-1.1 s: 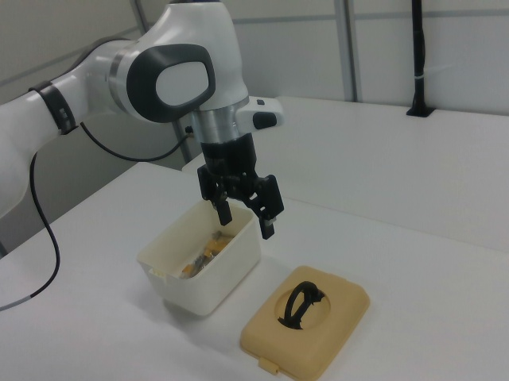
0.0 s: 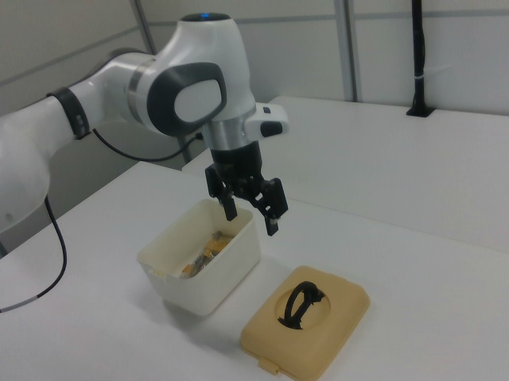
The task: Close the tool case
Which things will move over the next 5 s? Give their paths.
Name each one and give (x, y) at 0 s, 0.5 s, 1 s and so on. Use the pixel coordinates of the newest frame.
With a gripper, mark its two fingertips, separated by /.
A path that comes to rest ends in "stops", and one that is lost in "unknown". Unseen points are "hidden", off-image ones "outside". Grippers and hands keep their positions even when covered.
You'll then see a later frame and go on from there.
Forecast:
tan lid with black handle: (305, 321) (305, 321) (305, 321) (305, 321) (305, 321) (303, 321) (300, 310) (298, 297) (267, 275) (234, 252) (209, 238)
gripper: (273, 232)/(235, 219) (283, 257)/(249, 244) (294, 276)/(261, 262) (305, 289)/(272, 275) (310, 301)/(282, 290) (303, 301)/(295, 298) (307, 300)/(304, 298) (299, 276)/(295, 275) (282, 247)/(278, 245) (235, 221)/(232, 220) (203, 218)/(200, 216)

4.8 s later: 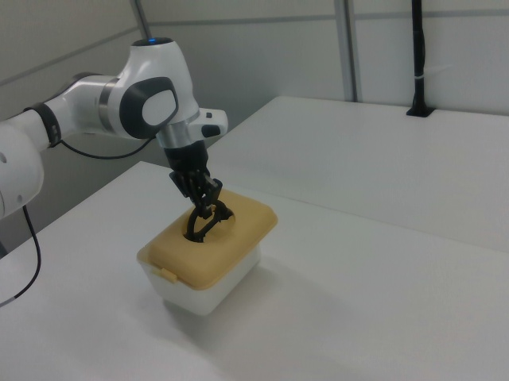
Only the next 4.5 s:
tan lid with black handle: (212, 237) (203, 239) (194, 242) (192, 239) (193, 237) stops
gripper: (209, 217)/(206, 216) (194, 218)/(191, 217) (189, 221)/(186, 220) (188, 220)/(185, 219) (188, 217)/(185, 216) (191, 219)/(188, 218) (199, 219)/(188, 214) (203, 214)/(180, 205) (198, 211)/(172, 203) (216, 209)/(187, 199)

